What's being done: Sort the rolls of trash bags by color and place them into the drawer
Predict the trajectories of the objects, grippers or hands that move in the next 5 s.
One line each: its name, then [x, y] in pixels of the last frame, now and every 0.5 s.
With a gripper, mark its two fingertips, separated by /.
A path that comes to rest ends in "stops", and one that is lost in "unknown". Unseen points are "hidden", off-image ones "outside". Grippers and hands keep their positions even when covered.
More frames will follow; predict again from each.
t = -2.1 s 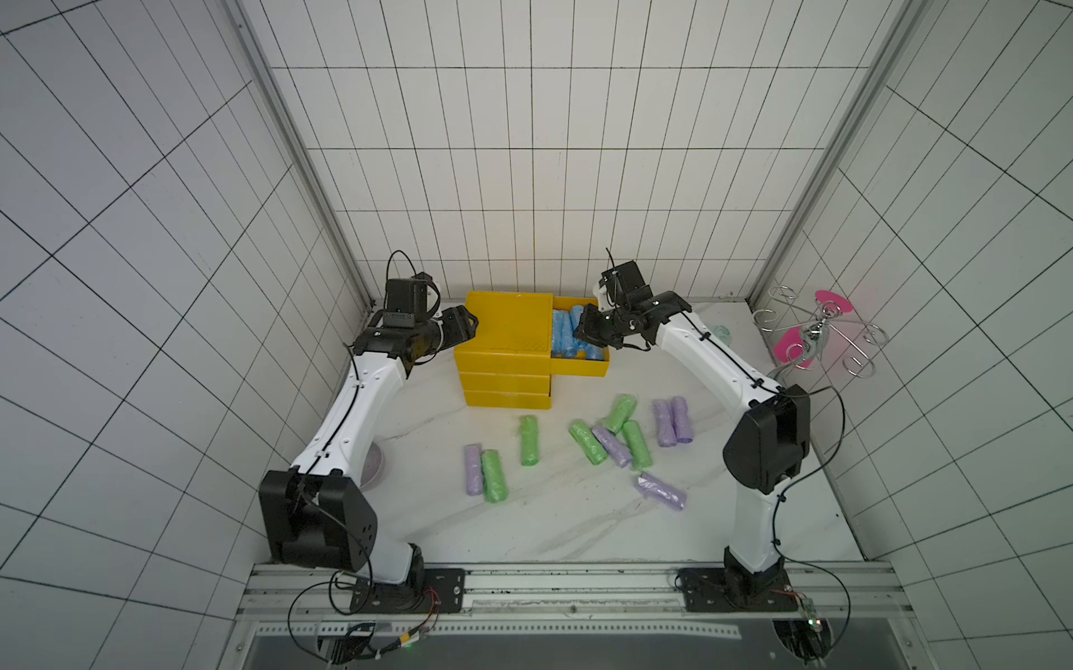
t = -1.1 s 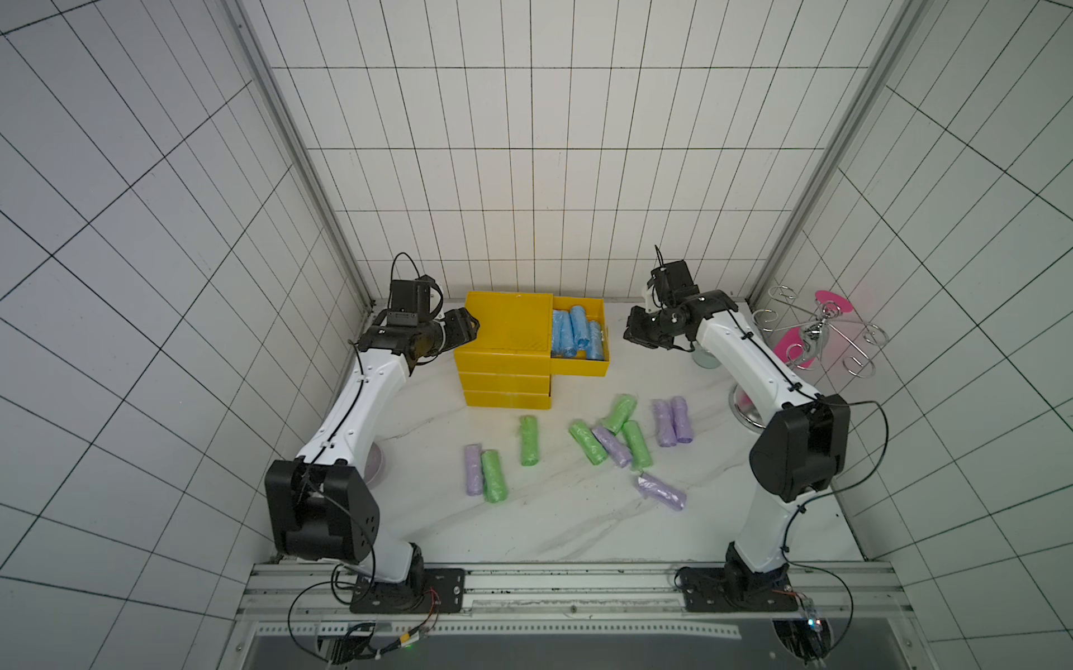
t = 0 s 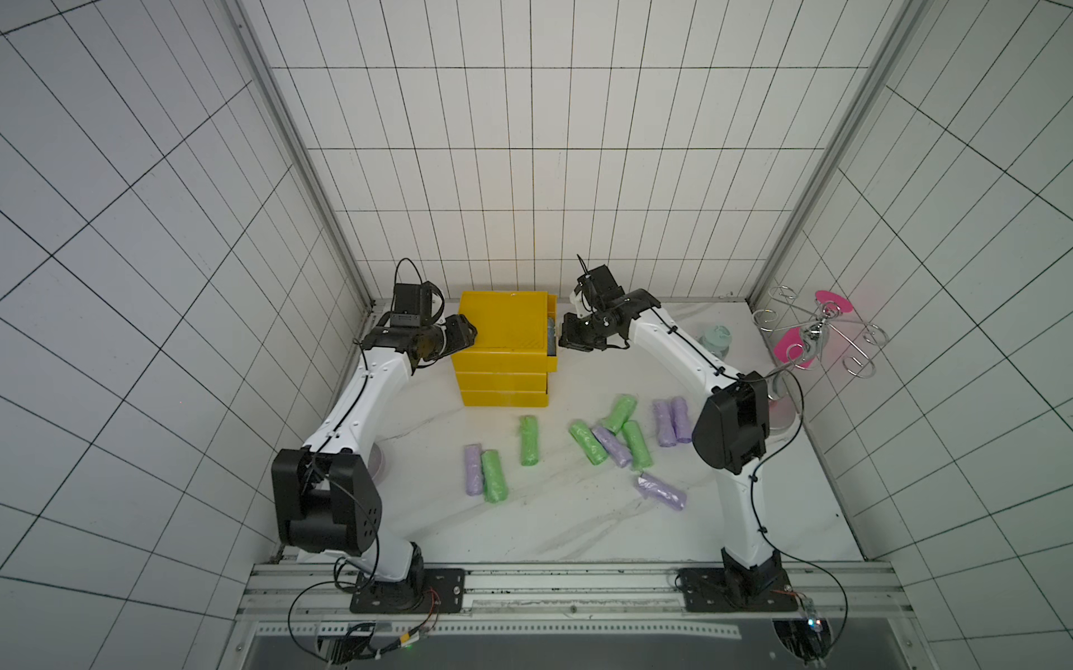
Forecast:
robot's left gripper: [456, 340]/[476, 332] [457, 340]/[476, 332] [456, 340]/[476, 332] [456, 340]/[476, 332] [456, 340]/[476, 332] [456, 340]/[476, 332] [456, 340]/[476, 332] [456, 340]/[476, 332] [455, 341]/[477, 332] [441, 330]/[467, 319] [475, 394]/[501, 386]
robot's right gripper: [559, 343]/[564, 344] [547, 346]/[552, 347] [567, 334]/[579, 338] [553, 343]/[564, 349] [549, 348]/[559, 354] [559, 348]/[561, 349] [605, 348]/[606, 348] [603, 342]/[615, 346] [605, 334]/[619, 338] [609, 391]/[629, 392] [632, 464]/[658, 464]

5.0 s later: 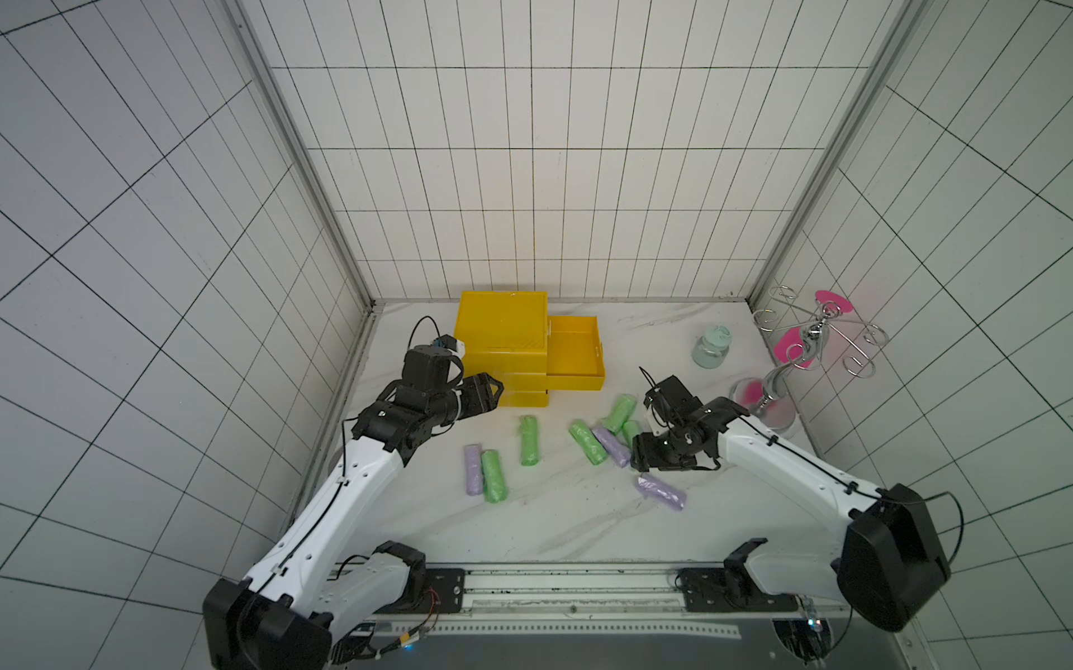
purple trash bag roll: [661, 491] [661, 491] [660, 496] [640, 479] [596, 394] [568, 353] [557, 353] stops
robot's left gripper: [475, 394]/[501, 386] [488, 408]/[513, 399] [492, 407]/[516, 399] [480, 395]/[504, 387] [451, 354]/[477, 344] [446, 344]/[471, 334] [447, 343]/[472, 333] [449, 343]/[473, 333] [451, 350]/[476, 341] [457, 381]/[481, 372] [459, 391]/[483, 381]
robot's right gripper: [632, 464]/[658, 464] [639, 485]/[669, 484] [642, 493]/[655, 492] [638, 481]/[645, 480] [595, 378]/[601, 379] [566, 339]/[571, 341] [553, 338]/[562, 345] [559, 322]/[572, 332] [599, 341]/[615, 345] [612, 435]/[626, 434] [606, 445]/[622, 443]

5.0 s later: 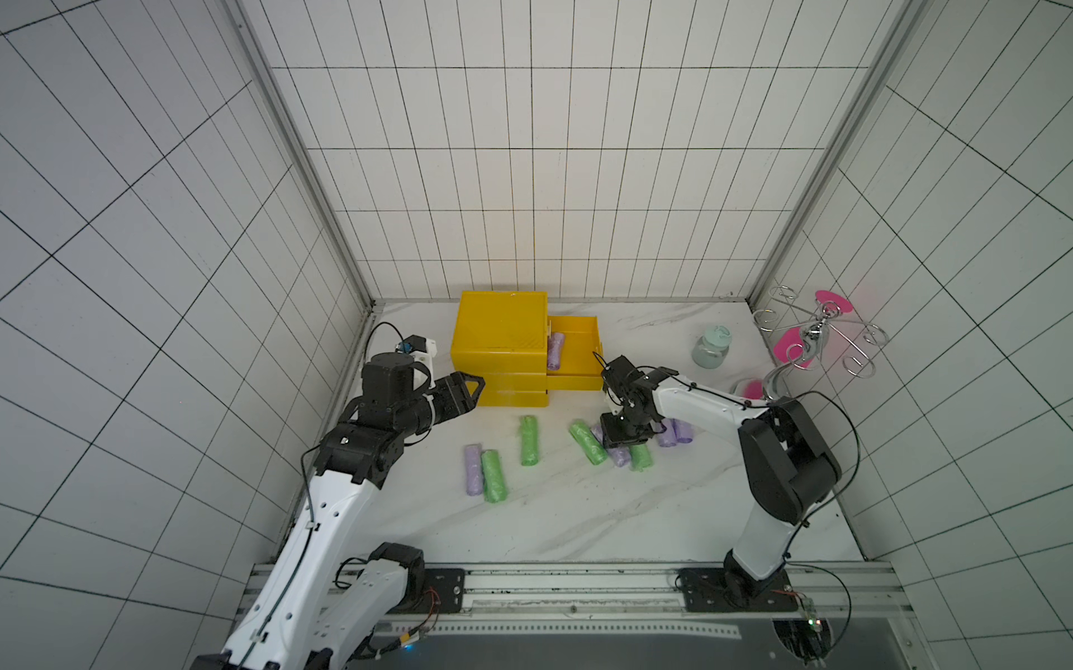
purple trash bag roll: [610, 446] [609, 446] [617, 432] [604, 389] [577, 359] [566, 353] stops
robot's left gripper: [459, 391]/[483, 381] [460, 392]/[483, 382] [453, 373]/[479, 363] [436, 350]/[462, 339] [443, 348]/[466, 337] [447, 346]/[470, 335] [448, 345]/[471, 334] [446, 351]/[470, 341] [480, 397]/[505, 390] [496, 415]/[521, 408] [496, 410]/[521, 403]
robot's right gripper: [606, 445]/[622, 443] [607, 449]/[615, 447] [616, 435]/[624, 435] [602, 391]/[610, 391] [570, 352]/[577, 355] [557, 346]/[566, 350] [552, 340]/[569, 348] [581, 326]/[599, 330] [644, 397]/[667, 400] [653, 418]/[676, 421] [657, 419]/[664, 420]

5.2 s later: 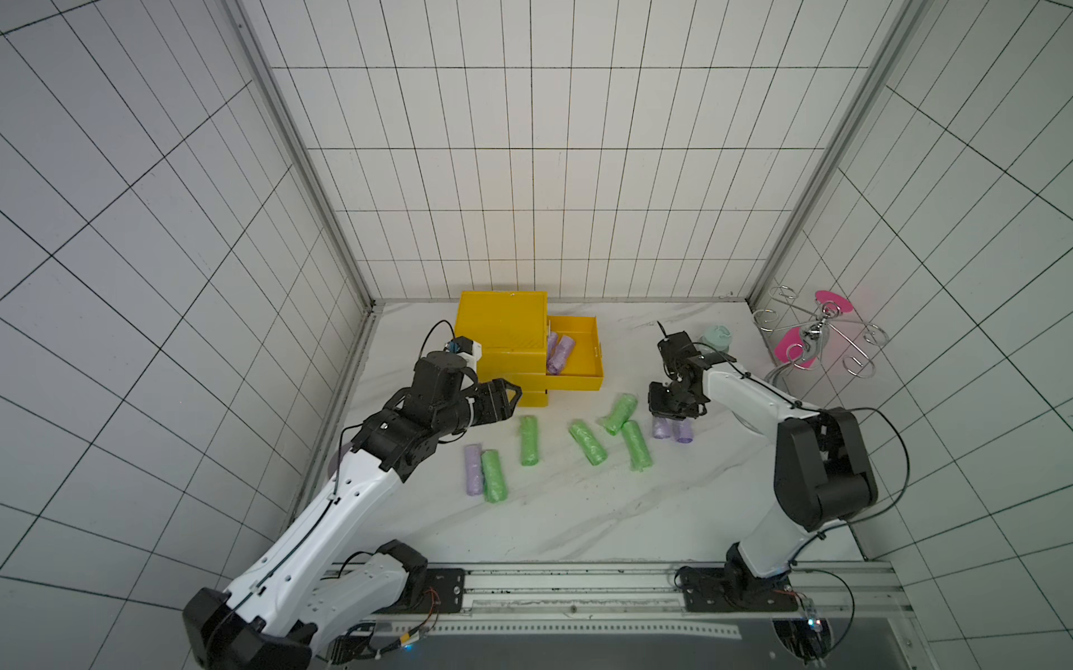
purple trash bag roll: [661, 415] [649, 397] [602, 347] [577, 338] [577, 346] [576, 350] stops
purple trash bag roll: [681, 419] [681, 419] [681, 419] [681, 419] [681, 419] [681, 419] [681, 419] [681, 419] [681, 419] [679, 416] [668, 401]
robot's left gripper: [493, 397]/[519, 391] [448, 357]/[476, 347] [437, 342]/[463, 331] [440, 339]/[464, 329] [444, 342]/[467, 332] [447, 345]/[470, 335] [448, 345]/[470, 336] [445, 340]/[468, 331] [487, 374]/[512, 370] stops
robot's right gripper: [656, 413]/[663, 414] [643, 394]/[650, 395] [599, 344]/[604, 345] [576, 335]/[581, 336] [576, 341]/[582, 343] [561, 348]/[567, 350] [557, 342]/[570, 347] [601, 332]/[618, 335] [663, 404]/[686, 409] [671, 419]/[690, 424] [671, 417]/[678, 419]

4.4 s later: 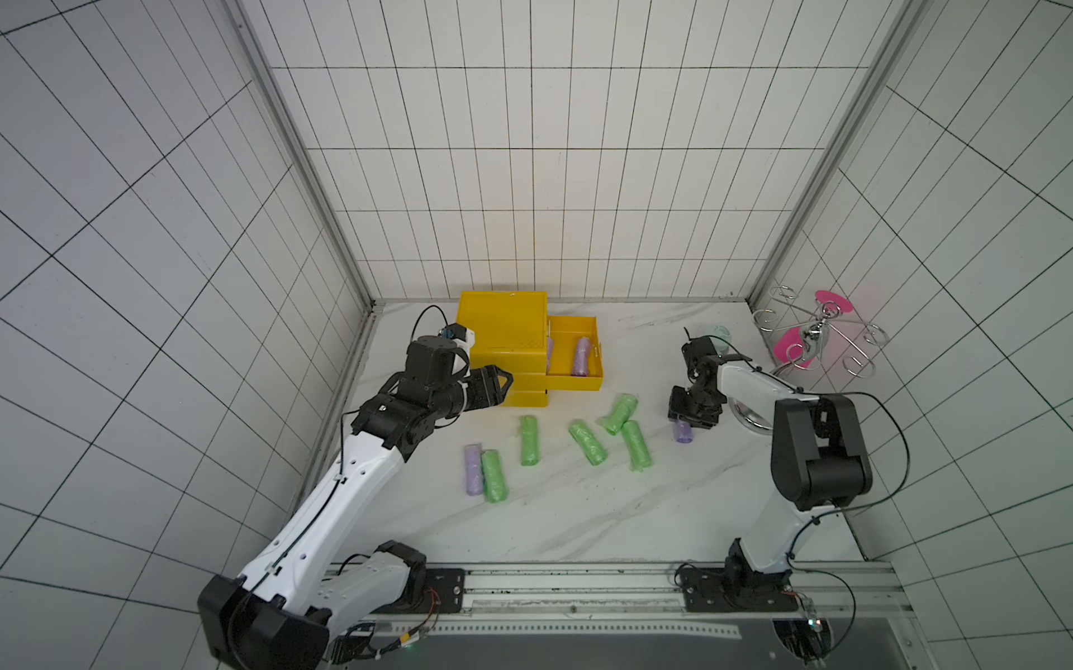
purple trash bag roll: [681, 419] [670, 404] [651, 377] [594, 351] [567, 354] stops
purple trash bag roll: [473, 469] [473, 469] [473, 469] [473, 469] [473, 469] [473, 469] [473, 469] [473, 469] [473, 463] [474, 453] [507, 421]
robot's left gripper: [486, 384]/[511, 378] [484, 383]/[510, 377] [444, 342]/[472, 333] [438, 338]/[463, 327] [443, 343]/[467, 332] [440, 363]/[463, 352] [458, 422]/[478, 411] [458, 471]/[478, 458] [462, 475]/[477, 464] [464, 462]/[474, 456] [506, 418]/[513, 413]
robot's right gripper: [671, 419]/[691, 425] [672, 418]/[680, 420] [650, 378]/[657, 380] [579, 342]/[585, 343] [558, 353]/[569, 358] [561, 335]/[577, 341] [583, 340]/[598, 345] [604, 386]/[617, 388] [603, 396]/[616, 399] [597, 396]/[610, 399] [554, 402]/[566, 407]

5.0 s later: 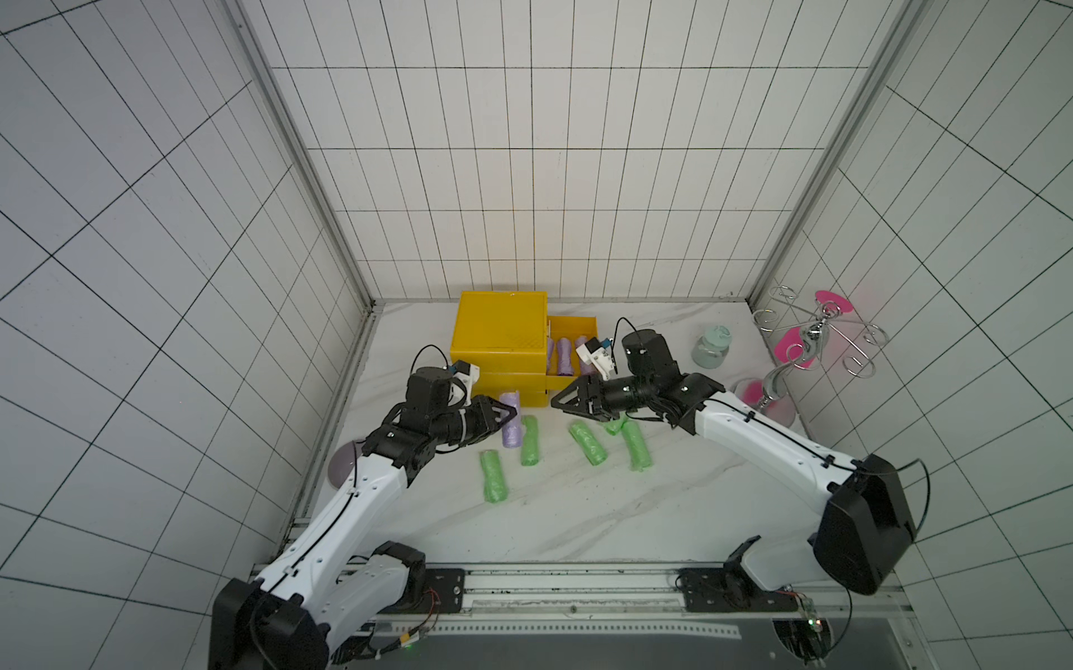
purple trash bag roll: [510, 419] [527, 417] [530, 417] [563, 379] [577, 356] [577, 355] [570, 355] stops
robot's left gripper: [508, 416]/[515, 411] [529, 411]/[535, 407] [528, 413]/[539, 406] [494, 373]/[516, 365] [435, 338]/[459, 330] [443, 338]/[465, 330] [450, 342]/[470, 335] stops
robot's right gripper: [552, 402]/[563, 408] [532, 396]/[541, 404] [531, 400]/[533, 402] [562, 370]/[565, 372] [575, 336]/[580, 338] [578, 341]/[583, 341] [565, 346]/[570, 347] [562, 328]/[577, 331] [609, 328]/[620, 329] [605, 359]/[615, 360] [598, 354]/[607, 356]

